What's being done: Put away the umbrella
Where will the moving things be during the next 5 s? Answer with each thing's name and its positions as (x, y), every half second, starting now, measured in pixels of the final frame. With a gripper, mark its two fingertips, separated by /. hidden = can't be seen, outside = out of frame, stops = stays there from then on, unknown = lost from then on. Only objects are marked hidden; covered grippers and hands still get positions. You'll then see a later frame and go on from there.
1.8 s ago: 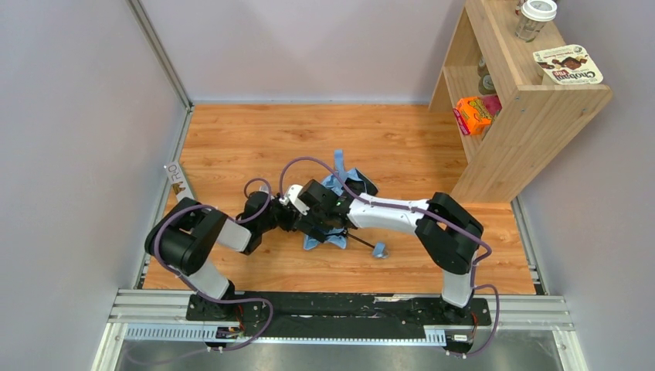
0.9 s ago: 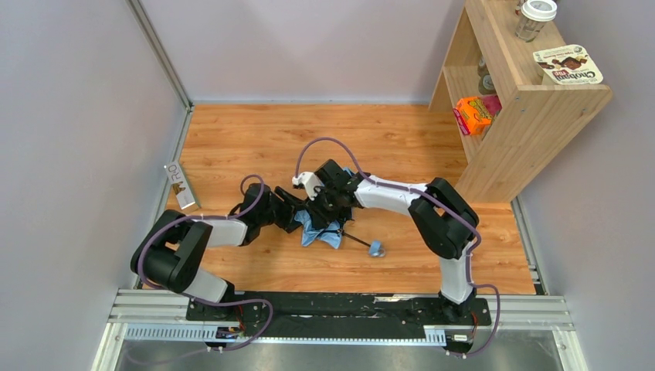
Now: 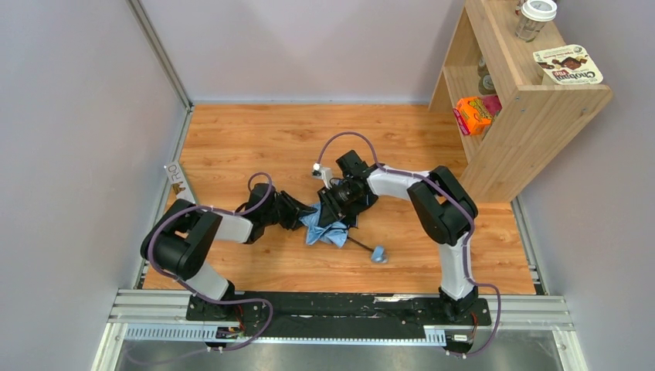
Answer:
robot's left gripper: (313, 217)/(316, 211) (313, 219)/(314, 215) (312, 222)/(314, 218) (311, 225)/(313, 220) (307, 228)/(313, 213) (300, 228)/(309, 212) (307, 231)/(314, 212) (313, 220)/(313, 220) (309, 220)/(310, 219) (307, 222)/(308, 219) (305, 217)/(306, 213)
robot's right gripper: (319, 227)/(322, 225) (318, 236)/(332, 219) (315, 242)/(327, 220) (315, 240)/(322, 226) (314, 235)/(317, 231) (315, 234)/(317, 231) (316, 233)/(318, 231) (318, 235)/(327, 227) (321, 233)/(334, 222) (312, 245)/(326, 227) (319, 226)/(324, 217)

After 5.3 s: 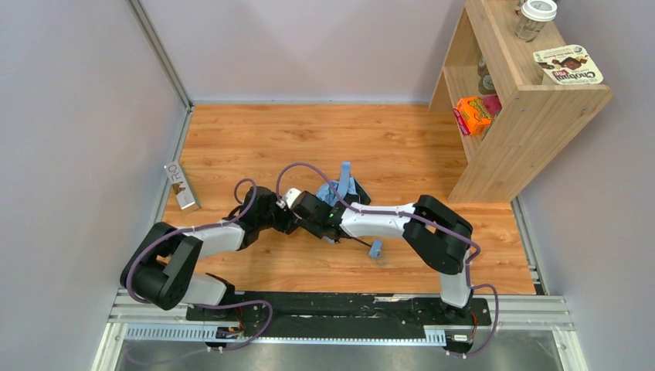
light blue folding umbrella: (341, 210) (338, 218) (337, 222) (337, 225) (338, 226) (337, 228) (336, 229) (336, 230) (339, 230) stops
robot's left gripper: (304, 220)/(308, 209) (305, 219)/(311, 203) (306, 226)/(313, 209) (316, 218)/(318, 215) (314, 227)/(317, 220) (313, 228)/(316, 220) (309, 229)/(316, 212) (313, 226)/(320, 211) (318, 221)/(320, 216) (319, 227)/(322, 221) (315, 228)/(319, 222)
robot's right gripper: (319, 226)/(324, 218) (317, 224)/(323, 218) (316, 229)/(321, 225) (319, 230)/(323, 226) (314, 245)/(325, 230) (321, 235)/(325, 226) (321, 230)/(326, 223) (316, 233)/(320, 230) (317, 233)/(323, 230) (316, 251)/(330, 229) (323, 236)/(327, 229)

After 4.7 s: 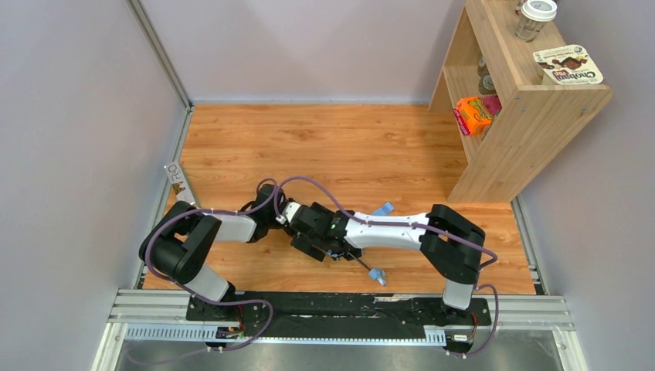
light blue folding umbrella: (340, 236) (341, 232) (339, 232) (340, 231) (341, 234) (341, 239) (345, 233) (351, 227) (347, 228) (346, 228) (350, 223)
robot's left gripper: (319, 228)/(322, 222) (315, 227)/(318, 221) (310, 226)/(318, 211) (315, 228)/(323, 211) (322, 220)/(323, 219) (324, 223)/(324, 223) (316, 224)/(321, 214) (299, 205)/(308, 194) (315, 218)/(321, 204) (317, 217)/(323, 202) (321, 218)/(328, 202)
robot's right gripper: (318, 248)/(330, 225) (324, 234)/(327, 229) (321, 232)/(326, 226) (319, 231)/(323, 228) (323, 232)/(328, 229) (323, 250)/(338, 230) (330, 232)/(335, 226) (335, 227)/(339, 223) (330, 229)/(334, 225) (329, 227)/(334, 223) (335, 222)/(341, 217)

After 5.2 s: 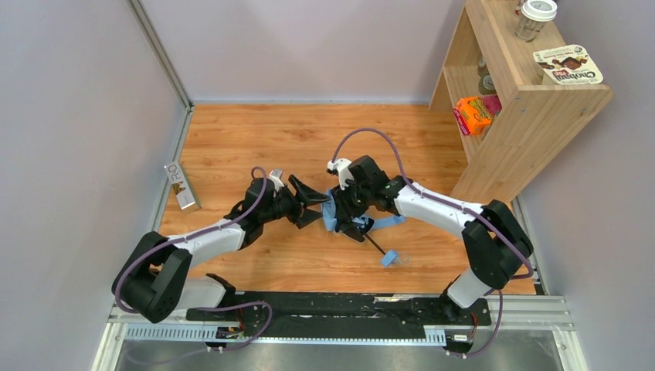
light blue folding umbrella: (352, 220) (352, 219) (351, 220) (349, 224) (348, 228) (347, 228) (346, 230) (345, 233) (344, 235) (343, 233) (344, 229)
robot's left gripper: (322, 214)/(329, 198) (329, 212)/(336, 196) (330, 212)/(338, 199) (332, 208)/(332, 208) (332, 216)/(332, 215) (328, 219)/(329, 217) (324, 220)/(333, 204) (325, 221)/(331, 210) (328, 222)/(331, 217) stops
robot's right gripper: (337, 216)/(343, 211) (334, 217)/(340, 211) (332, 220)/(337, 215) (332, 223)/(338, 218) (329, 239)/(344, 218) (331, 229)/(338, 219) (328, 224)/(334, 217) (324, 225)/(329, 220) (323, 236)/(333, 224) (325, 240)/(337, 221) (327, 231)/(334, 219)

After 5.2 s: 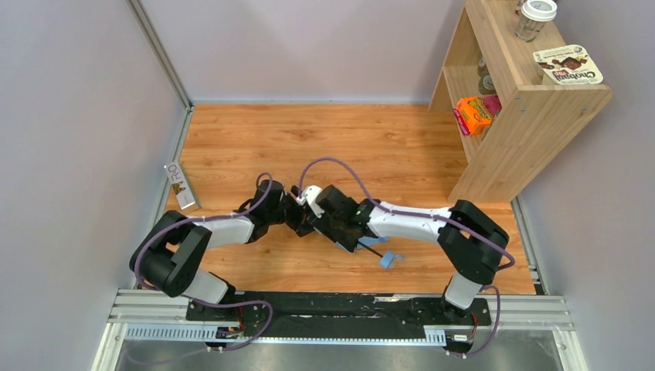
robot's left gripper: (322, 225)/(329, 209) (322, 217)/(331, 202) (326, 219)/(335, 204) (333, 216)/(333, 216) (326, 224)/(334, 209) (332, 213)/(335, 209) (329, 220)/(333, 213) (328, 220)/(331, 212) (325, 215)/(332, 202) (326, 204)/(333, 192) (317, 204)/(326, 191)
robot's right gripper: (328, 231)/(335, 220) (323, 225)/(331, 219) (323, 227)/(330, 222) (328, 232)/(335, 227) (322, 236)/(328, 229) (324, 233)/(330, 226) (327, 239)/(336, 225) (332, 227)/(335, 222) (328, 228)/(333, 220) (320, 221)/(324, 219) (322, 218)/(327, 215)

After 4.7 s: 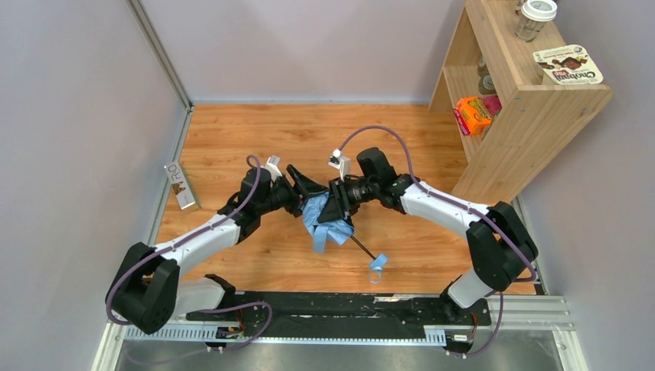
light blue folding umbrella: (334, 222) (335, 220) (335, 219) (338, 227) (342, 223) (341, 217) (339, 214) (340, 222) (340, 224) (341, 211) (343, 193)
robot's left gripper: (320, 202)/(328, 189) (321, 203)/(330, 189) (327, 194)/(332, 188) (329, 202)/(333, 194) (325, 209)/(333, 194) (325, 197)/(334, 186) (334, 186)/(338, 181) (333, 196)/(337, 191) (329, 201)/(334, 194) (330, 203)/(335, 196) (339, 185)/(342, 180)
robot's right gripper: (319, 219)/(324, 216) (322, 216)/(328, 214) (322, 213)/(328, 210) (320, 227)/(334, 213) (325, 223)/(333, 214) (320, 213)/(325, 209) (318, 209)/(323, 207) (317, 221)/(332, 209) (322, 219)/(331, 211) (324, 221)/(331, 212) (326, 218)/(348, 199)

